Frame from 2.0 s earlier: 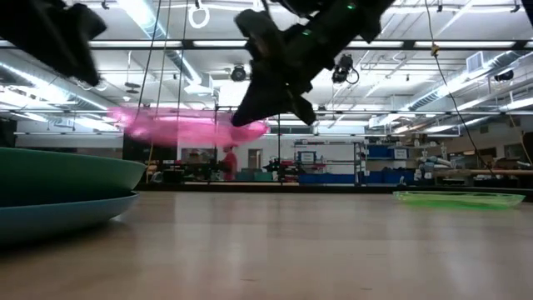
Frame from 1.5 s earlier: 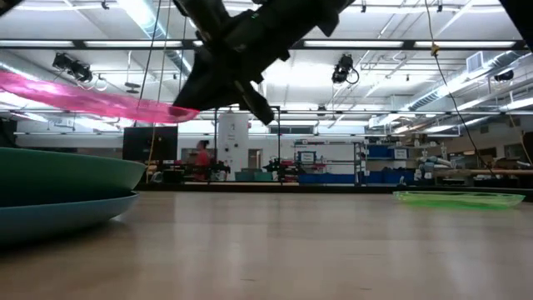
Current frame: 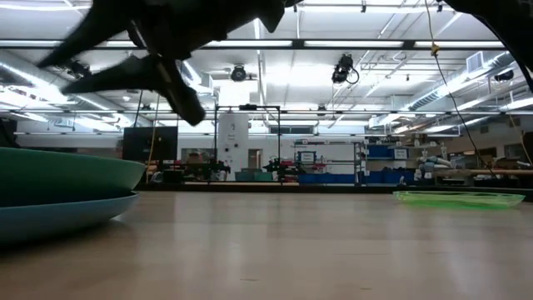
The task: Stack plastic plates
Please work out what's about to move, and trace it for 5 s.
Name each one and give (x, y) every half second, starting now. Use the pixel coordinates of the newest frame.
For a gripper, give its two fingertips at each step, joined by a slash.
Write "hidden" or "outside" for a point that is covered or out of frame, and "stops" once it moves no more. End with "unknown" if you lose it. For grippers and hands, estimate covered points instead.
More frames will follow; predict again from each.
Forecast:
robot's left gripper: outside outside (73, 21)/(38, 12) (90, 27)/(61, 20) (89, 28)/(61, 21) (88, 28)/(60, 20) (100, 29)/(74, 24) (113, 34)/(91, 32) (94, 15)/(63, 6) (144, 31)/(118, 22) (183, 50)/(160, 32)
robot's right gripper: (47, 62)/(66, 86) (214, 124)/(226, 130) (313, 122)/(318, 120) (344, 129)/(345, 128) (345, 112)/(345, 112) (394, 118)/(394, 118) (405, 128)/(405, 128) (399, 154)/(399, 154) (401, 169)/(400, 169) (404, 169)/(401, 170) (406, 167)/(402, 170)

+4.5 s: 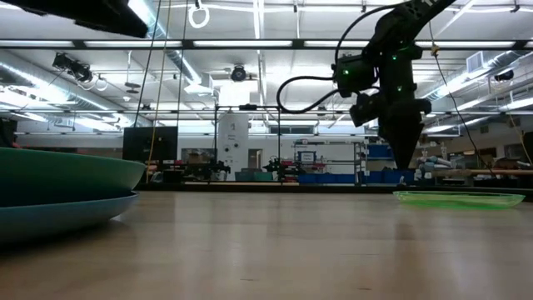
translucent lime green plastic plate: (459, 199) (459, 199) (459, 199) (446, 198) (426, 195) (397, 191) (340, 182) (268, 151) (234, 112) (191, 89) (134, 89)
robot's left gripper: (144, 31)/(118, 22) (183, 50)/(160, 32) (183, 61)/(165, 43) (182, 66)/(164, 48) (180, 70)/(162, 52) (168, 124)/(153, 116) (146, 123)/(123, 120) (104, 119)/(65, 115) (62, 50)/(18, 39) (72, 19)/(33, 5) outside
robot's right gripper: (404, 169)/(401, 170) (406, 167)/(402, 170) (409, 183)/(405, 184) (423, 199)/(420, 200) (424, 197)/(424, 197) (400, 180)/(400, 180) (360, 169)/(360, 169) (310, 146)/(311, 147) (272, 107)/(273, 108) (258, 94)/(259, 94) (231, 120)/(232, 120)

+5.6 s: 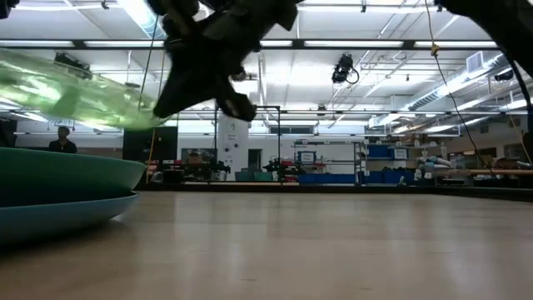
translucent lime green plastic plate: (67, 90) (15, 110) (8, 124) hidden hidden hidden hidden hidden hidden hidden hidden
robot's left gripper: outside outside outside outside outside (39, 22)/outside (42, 41)/(8, 29) (98, 45)/(76, 38) (136, 32)/(117, 23) (142, 49)/(131, 41) (138, 71)/(130, 65)
robot's right gripper: (161, 111)/(161, 112) (93, 124)/(93, 125) (75, 105)/(85, 118) (152, 129)/(161, 142) (216, 138)/(219, 142) (226, 137)/(227, 138) (257, 133)/(257, 133) (279, 109)/(279, 109) (318, 78)/(318, 78) (354, 71)/(354, 71) (367, 76)/(367, 77)

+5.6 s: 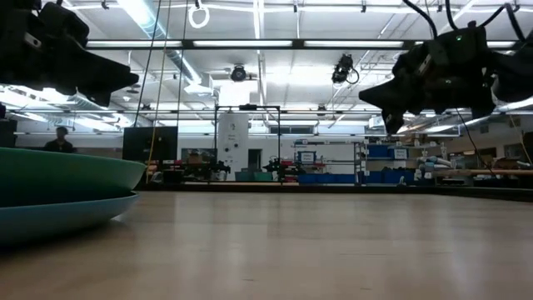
robot's right gripper: (360, 95)/(359, 95) (354, 109)/(354, 109) (364, 107)/(364, 107) (360, 120)/(360, 121) (360, 104)/(360, 104) (383, 41)/(383, 42) (406, 18)/(405, 18) (418, 3)/(417, 4) (387, 34)/(386, 35) (355, 32)/(355, 32) (392, 3)/(391, 4)

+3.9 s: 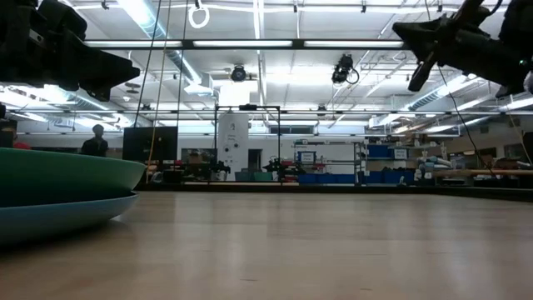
robot's right gripper: (393, 26)/(393, 27) (357, 30)/(357, 31) (387, 0)/(386, 1) (404, 34)/(404, 34) (416, 44)/(416, 44) (419, 61)/(418, 62) stops

